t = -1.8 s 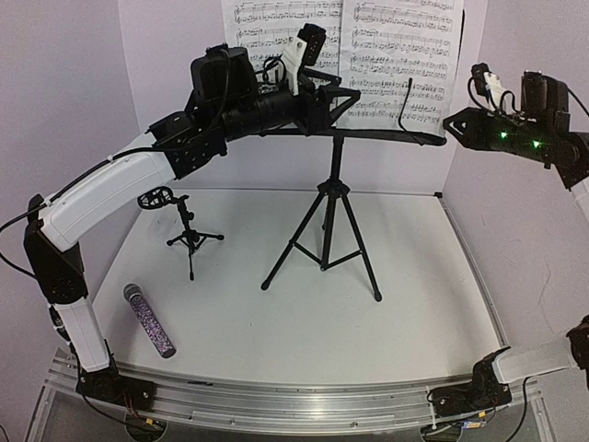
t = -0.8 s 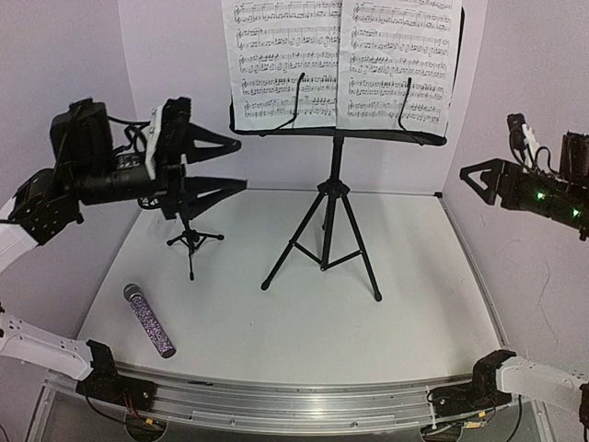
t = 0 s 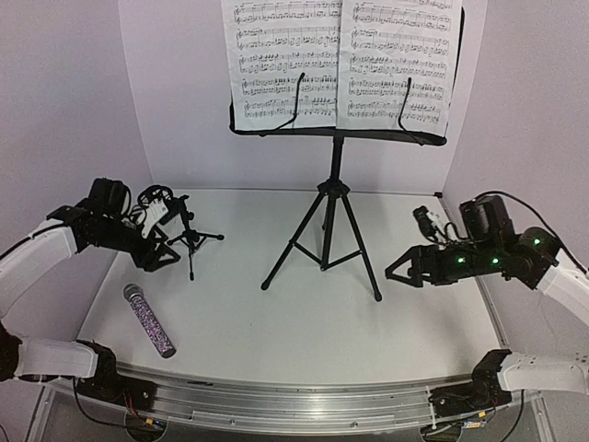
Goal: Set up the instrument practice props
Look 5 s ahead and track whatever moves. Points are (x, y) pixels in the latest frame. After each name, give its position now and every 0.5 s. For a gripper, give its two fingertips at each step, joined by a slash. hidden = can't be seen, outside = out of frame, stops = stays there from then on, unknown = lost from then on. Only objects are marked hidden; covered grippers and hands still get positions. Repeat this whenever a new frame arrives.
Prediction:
small black tripod microphone stand: (179, 222) (179, 222) (179, 222) (179, 222) (187, 227) (192, 234) (180, 246) (176, 240) (178, 231) (184, 229) (184, 228)
robot's left gripper: (168, 239)/(180, 259) (181, 174)/(184, 204) (186, 183)/(185, 204) (185, 197)/(183, 211) (185, 203)/(183, 211) (197, 213)/(200, 219) (178, 224)/(186, 228) (172, 211)/(182, 213) (175, 196)/(185, 197) (179, 192)/(190, 193) (180, 192)/(190, 193)
robot's right gripper: (387, 273)/(409, 274) (330, 308)/(351, 297) (295, 312)/(317, 299) (291, 318)/(313, 304) (288, 315)/(310, 302) (266, 319)/(287, 301) (219, 313)/(240, 296) (186, 277)/(218, 260) (179, 269)/(212, 251) (186, 225)/(218, 215) (183, 227)/(208, 218)

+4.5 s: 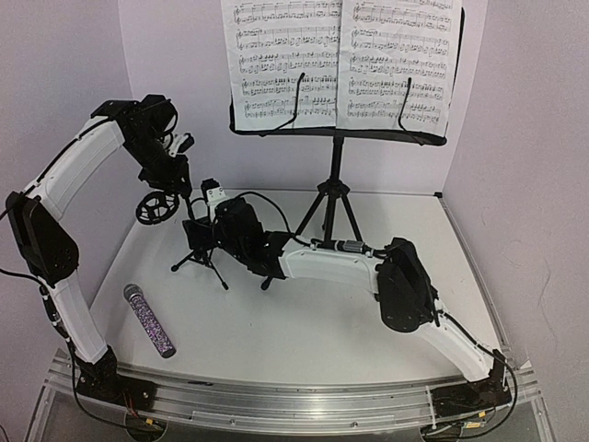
small black tripod microphone stand: (184, 228) (184, 228) (184, 228) (185, 228) (188, 230) (192, 235) (201, 264) (207, 280) (209, 287) stops
robot's left gripper: (179, 192)/(190, 193) (180, 192)/(190, 193) (180, 192)/(190, 193) (181, 192)/(191, 193) (176, 172)/(206, 175) (159, 133)/(181, 141) (174, 213)/(178, 225) (189, 258)/(182, 280) (209, 262)/(204, 279) (210, 273)/(209, 275) (210, 274)/(210, 276)
robot's right gripper: (185, 225)/(217, 215) (183, 226)/(208, 216) (187, 214)/(200, 208) (187, 202)/(189, 201) (194, 201)/(195, 200) (193, 214)/(194, 213) (194, 240)/(195, 239) (198, 254)/(198, 253) (197, 260)/(197, 259) (197, 264)/(197, 262) (200, 283)/(208, 262)

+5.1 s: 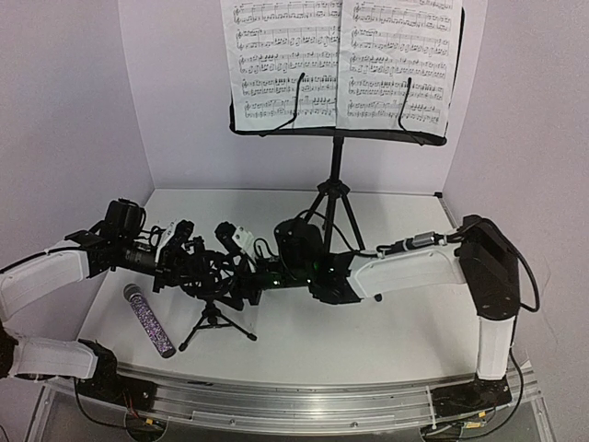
small black tripod microphone stand: (210, 289) (210, 274) (214, 269) (227, 273) (230, 273) (232, 273) (237, 277) stops
robot's left gripper: (208, 272)/(208, 275) (200, 257)/(201, 259) (202, 256)/(203, 257) (213, 257)/(214, 258) (216, 256)/(218, 258) (217, 257)/(218, 258) (220, 260)/(222, 262) stops
robot's right gripper: (205, 292)/(217, 268) (200, 303)/(221, 277) (206, 299)/(225, 281) (217, 287)/(233, 275) (214, 287)/(227, 277) (218, 281)/(225, 276) (224, 282)/(229, 281) (224, 280)/(225, 285) (238, 279)/(239, 307) (220, 301)/(256, 282) (229, 288)/(245, 271)

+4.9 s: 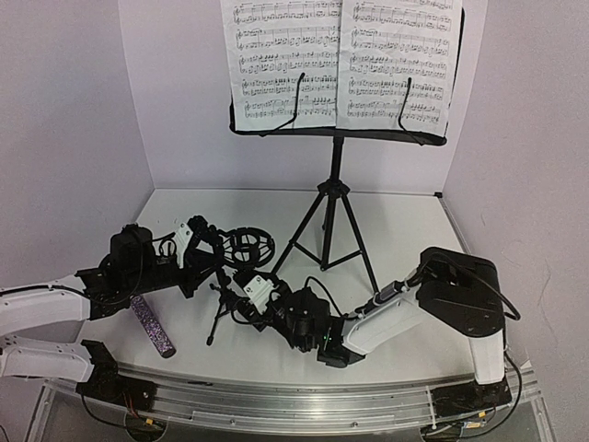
robot's right gripper: (231, 292)/(249, 274) (221, 287)/(232, 274) (227, 280)/(231, 277) (229, 278)/(233, 279) (227, 273)/(226, 277) (225, 270)/(223, 276) (239, 265)/(263, 273) (220, 301)/(240, 280) (221, 286)/(233, 273) (225, 282)/(230, 276) (227, 282)/(233, 278)

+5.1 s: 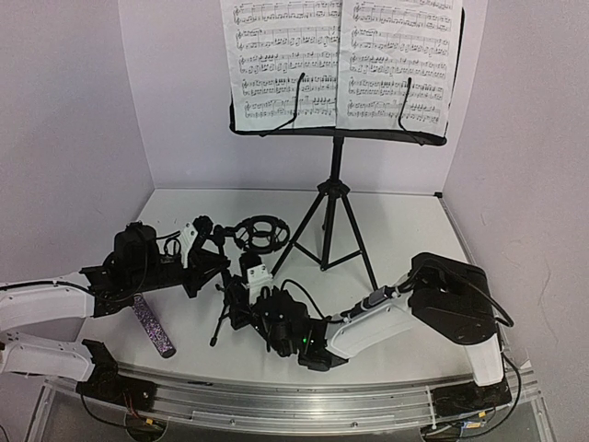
purple glitter microphone: (149, 320) (149, 320) (149, 320) (149, 320) (149, 320) (149, 320) (149, 320) (148, 319) (132, 241) (124, 206) (118, 212)
robot's left gripper: (226, 260)/(227, 262) (222, 256)/(224, 258) (224, 259)/(226, 261) (217, 248)/(232, 271) (166, 216)/(182, 252) (106, 238)/(132, 222) (121, 310)/(145, 293) (138, 313)/(148, 305) (127, 245)/(137, 238) (121, 172)/(125, 177) (125, 191)/(119, 205)
robot's right gripper: (228, 282)/(234, 280) (225, 274)/(226, 279) (236, 276)/(252, 297) (229, 281)/(251, 295) (237, 297)/(272, 302) (260, 315)/(298, 311) (259, 312)/(298, 301) (261, 307)/(301, 296) (231, 317)/(267, 295) (135, 263)/(173, 236) (127, 280)/(158, 245)

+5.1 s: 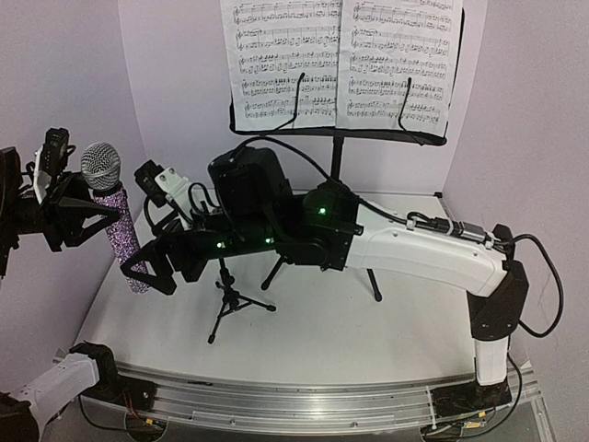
small black tripod microphone stand: (240, 262) (240, 262) (240, 262) (240, 262) (240, 262) (240, 262) (240, 262) (232, 260) (216, 254) (203, 258) (200, 260)
purple glitter microphone: (117, 215) (122, 218) (124, 219) (126, 220) (140, 225) (199, 219) (287, 207) (283, 199) (240, 164) (194, 155) (192, 152)
robot's left gripper: (125, 193)/(119, 209) (133, 195)/(126, 213) (134, 197)/(127, 215) (137, 204)/(130, 222) (138, 199)/(130, 221) (158, 194)/(148, 227) (215, 229)/(215, 257) (224, 243)/(224, 254) (206, 243)/(205, 245) (183, 249)/(183, 251) (182, 250)/(182, 252)
robot's right gripper: (126, 267)/(156, 234) (108, 166)/(142, 136) (88, 217)/(116, 182) (83, 201)/(108, 173) (91, 194)/(108, 177) (157, 180)/(179, 165) (263, 166)/(279, 151) (267, 175)/(285, 156) (202, 131)/(226, 112) (150, 124)/(172, 108) (153, 120)/(176, 107)

